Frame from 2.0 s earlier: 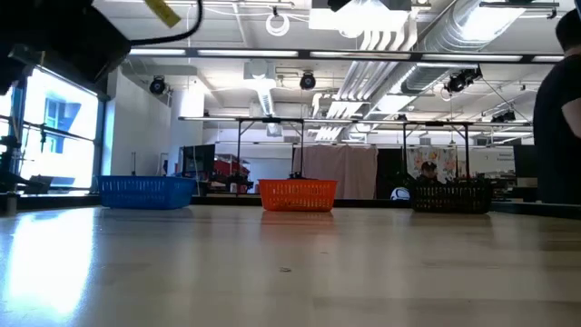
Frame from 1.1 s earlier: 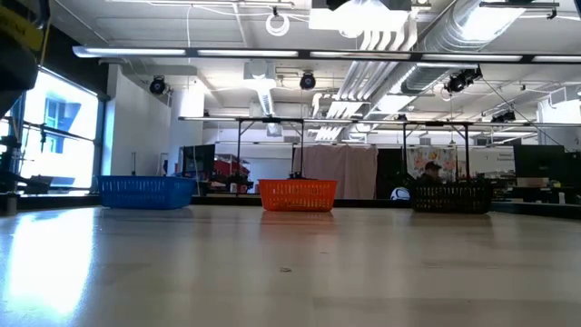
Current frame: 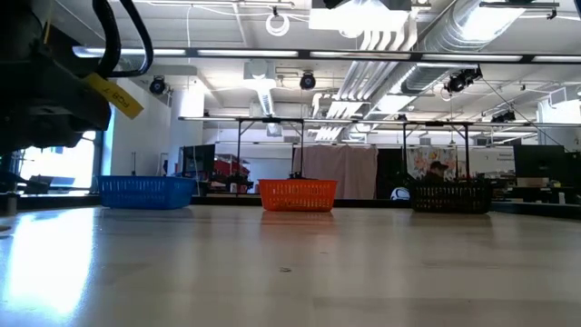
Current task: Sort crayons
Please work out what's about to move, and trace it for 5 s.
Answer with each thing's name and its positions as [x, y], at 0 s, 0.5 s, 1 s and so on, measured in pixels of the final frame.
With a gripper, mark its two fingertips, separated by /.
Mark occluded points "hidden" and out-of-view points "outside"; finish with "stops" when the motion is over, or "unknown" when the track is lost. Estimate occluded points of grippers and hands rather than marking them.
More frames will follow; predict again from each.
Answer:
yellow crayon: [2, 229] [137, 166] [246, 102] [291, 71] [298, 93] [305, 115] [300, 142] hidden hidden hidden hidden
robot's left gripper: outside [86, 207]/[86, 207] [249, 111]/[249, 111] [296, 52]/[296, 52] [293, 65]/[293, 65] [306, 117]/[306, 117] [301, 142]/[303, 140] [311, 136]/[315, 128] outside outside outside

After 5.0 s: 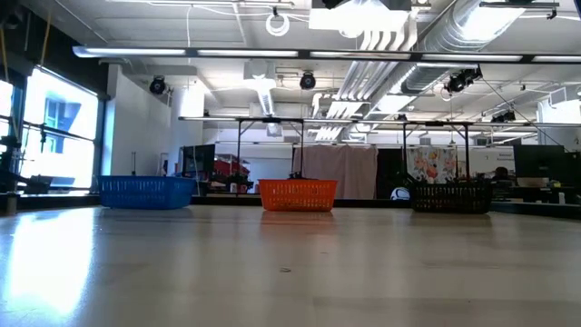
dark crayon: hidden hidden hidden hidden hidden [199, 45] [200, 82] [173, 123] [160, 160] hidden hidden
robot's left gripper: outside outside outside outside outside [174, 63]/[174, 63] [206, 77]/[206, 77] [176, 126]/[176, 126] [160, 159]/[162, 160] [156, 177]/[157, 178] [156, 180]/[162, 183]

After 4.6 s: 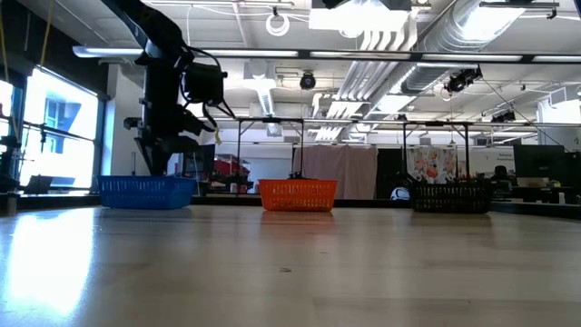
robot's left gripper: [156, 177]/[158, 178] [163, 179]/[170, 179] [220, 76]/[224, 65] [52, 92]/[65, 87] outside outside outside outside [21, 183]/[21, 183] [158, 115]/[158, 115] [163, 121]/[163, 121]

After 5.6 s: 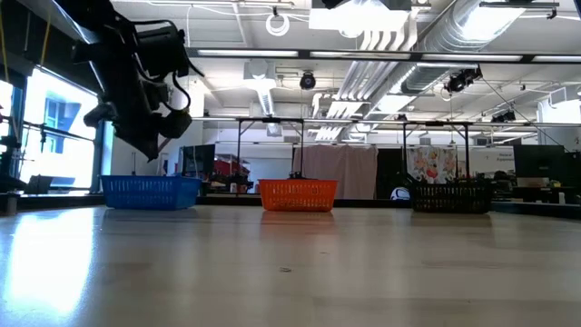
reddish-purple crayon: [161, 148] [172, 148] hidden hidden hidden hidden hidden hidden hidden hidden hidden
robot's left gripper: [154, 157]/[154, 157] [171, 161]/[171, 161] [158, 169]/[163, 170] [185, 163]/[189, 161] [228, 58]/[229, 52] outside outside outside outside [131, 42]/[121, 35] [153, 83]/[150, 77]

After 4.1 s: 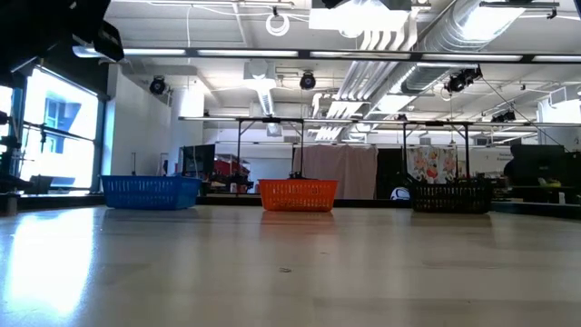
robot's left gripper: outside [132, 59]/[124, 51] [153, 84]/[150, 77] [153, 86]/[150, 80] [160, 98]/[159, 93] [158, 111]/[160, 107] [150, 116]/[153, 113] stops
robot's right gripper: [324, 3]/[326, 8] [324, 3]/[326, 7] [324, 3]/[326, 7] [324, 3]/[326, 7] [324, 3]/[326, 7] [324, 3]/[326, 7] [324, 5]/[325, 10] outside outside [425, 41]/[423, 50] [448, 90]/[447, 96]

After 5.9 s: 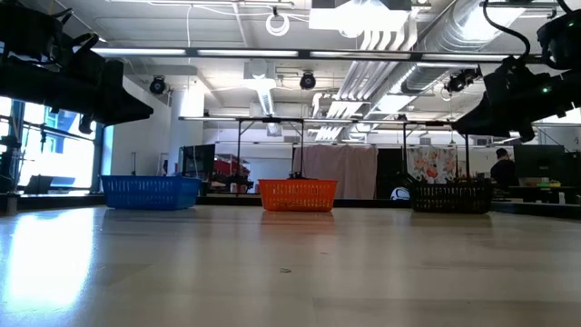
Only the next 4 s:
robot's right gripper: [452, 129]/[456, 133] [463, 134]/[468, 137] stops

